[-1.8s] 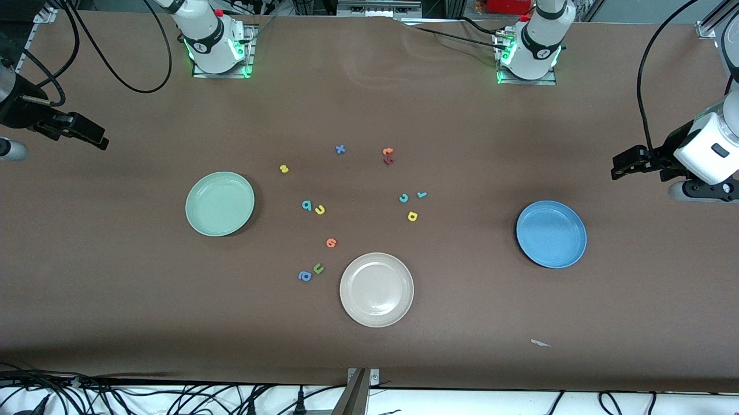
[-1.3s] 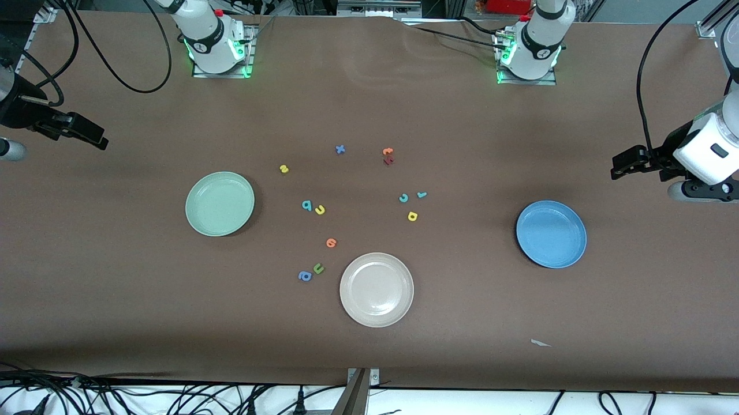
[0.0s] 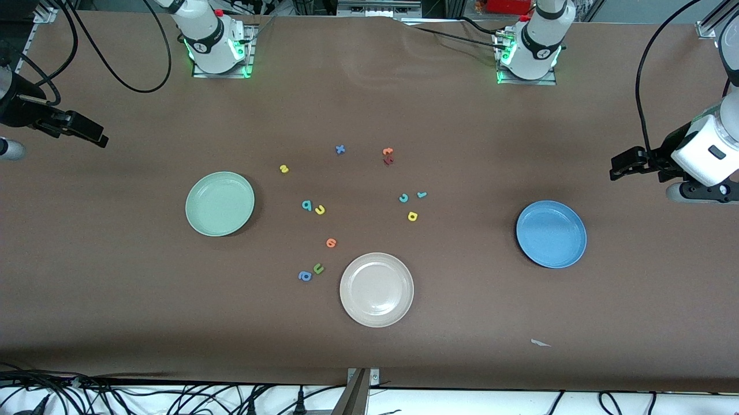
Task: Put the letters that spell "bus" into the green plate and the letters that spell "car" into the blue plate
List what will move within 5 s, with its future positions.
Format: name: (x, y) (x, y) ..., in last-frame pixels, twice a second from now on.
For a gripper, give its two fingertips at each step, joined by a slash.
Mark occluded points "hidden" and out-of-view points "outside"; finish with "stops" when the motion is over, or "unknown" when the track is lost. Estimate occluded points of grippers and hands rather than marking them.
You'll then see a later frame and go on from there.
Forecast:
robot's right gripper: (62, 134)/(104, 143) (62, 134)/(104, 143) (62, 134)/(104, 143) (62, 134)/(104, 143) (62, 134)/(104, 143) (62, 134)/(105, 143) (62, 134)/(105, 143) (62, 134)/(105, 143) (64, 133)/(106, 142) (103, 139)/(145, 145) (175, 154)/(213, 163)

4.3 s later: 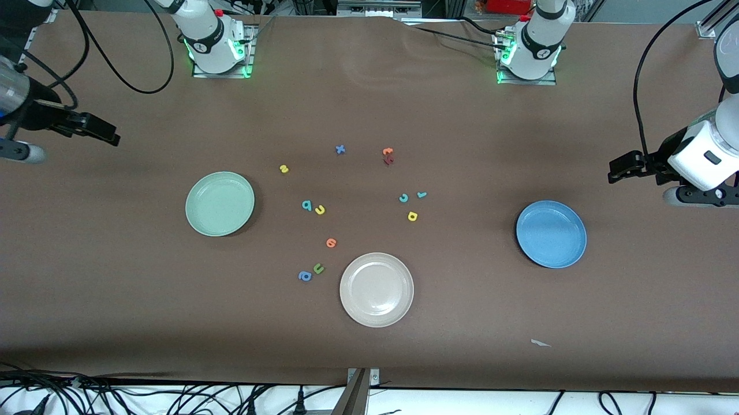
yellow letter s: (284, 168) (284, 168) (284, 168) hidden hidden hidden hidden hidden hidden hidden (240, 199)
robot's left gripper: (611, 178)/(654, 179) (611, 178)/(654, 179) (610, 178)/(653, 179) (608, 179)/(651, 180) (599, 183)/(642, 184) (542, 198)/(581, 201) (449, 210)/(483, 210) (409, 211)/(439, 211) (400, 212)/(430, 211) (400, 212)/(427, 210) (400, 215)/(424, 214)
robot's right gripper: (76, 134)/(118, 142) (148, 147)/(187, 155) (225, 159)/(258, 170) (252, 166)/(279, 176) (267, 168)/(294, 177) (278, 168)/(299, 175) (278, 169)/(296, 175) (278, 170)/(293, 175) (281, 171)/(289, 173) (240, 183)/(249, 185) (222, 188)/(242, 193)

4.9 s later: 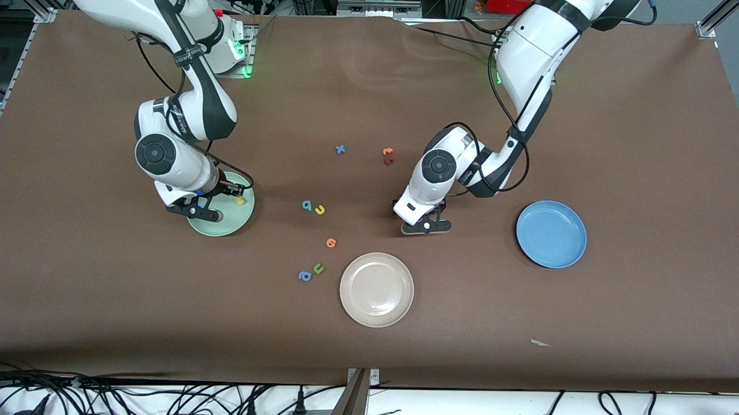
teal letter b: (307, 205) (307, 205) hidden (307, 205) (307, 205) hidden hidden hidden hidden hidden (240, 206)
robot's left gripper: (400, 215)/(425, 213) (401, 218)/(420, 216) (405, 219)/(416, 218) (406, 220)/(415, 219) (426, 227)/(435, 226) (498, 228)/(508, 229) (548, 234)/(558, 236) (514, 229)/(544, 234) (445, 209)/(474, 205) (416, 194)/(444, 186) (415, 194)/(439, 186)
robot's right gripper: (222, 190)/(237, 194) (259, 177)/(285, 189) (292, 193)/(307, 212) (300, 199)/(306, 221) (303, 198)/(309, 218) (307, 201)/(311, 212) (296, 199)/(300, 210) (236, 200)/(244, 210) (242, 188)/(258, 212) (295, 190)/(307, 216) (314, 193)/(326, 215)

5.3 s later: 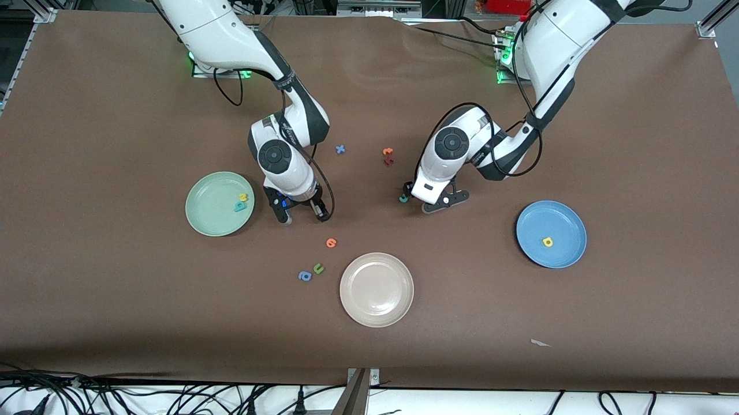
robot's left gripper: (411, 194)/(434, 186) (413, 194)/(431, 188) (414, 193)/(429, 188) (414, 193)/(426, 188) (414, 193)/(423, 190) (415, 193)/(423, 191) (415, 195)/(426, 190) (416, 196)/(428, 192) (420, 197)/(427, 195) (422, 198)/(428, 196) (461, 212)/(467, 210)
robot's right gripper: (316, 197)/(326, 215) (317, 202)/(324, 214) (306, 205)/(310, 212) (231, 195)/(238, 201) (212, 185)/(235, 203) (197, 174)/(229, 188) (112, 163)/(152, 166) (86, 140)/(133, 139) (79, 131)/(125, 132) (64, 135)/(107, 138) (55, 141)/(99, 145)

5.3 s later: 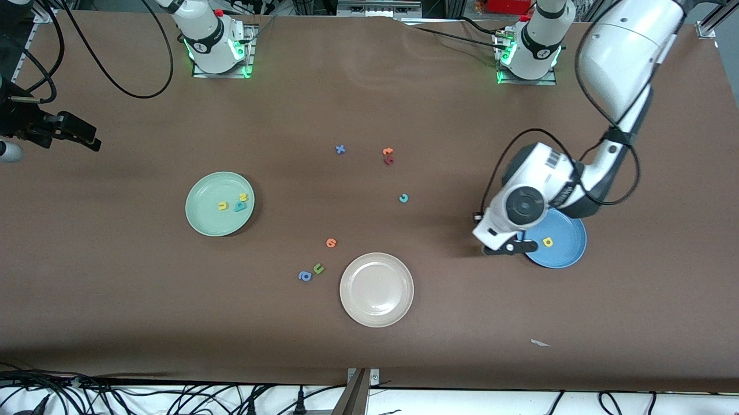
robot's left gripper: (490, 217)/(496, 216) (542, 226)/(553, 227) (491, 227)/(522, 223) (402, 205)/(428, 192) (394, 206)/(418, 192) (392, 203)/(410, 192) (394, 203)/(406, 195) (397, 202)/(404, 197) (402, 208)/(409, 203) (451, 230)/(459, 226) (508, 241)/(517, 239)

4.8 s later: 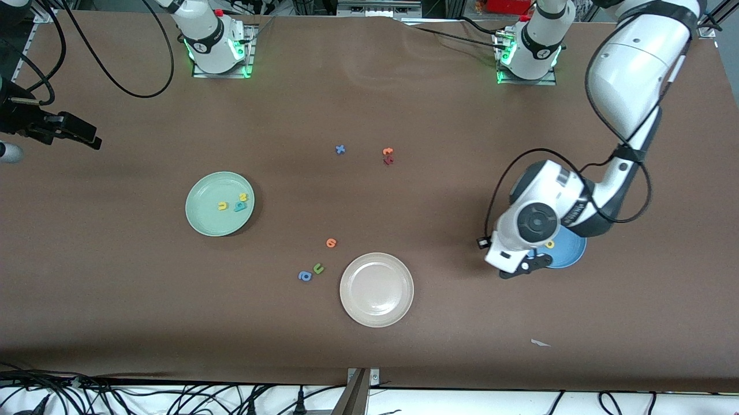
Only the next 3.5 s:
robot's left gripper: (490, 239)/(499, 235) (532, 242)/(542, 240) (543, 242)/(567, 240) (555, 236)/(590, 233) (573, 226)/(609, 224) (595, 198)/(635, 196) (604, 183)/(647, 181) (604, 182)/(647, 181)

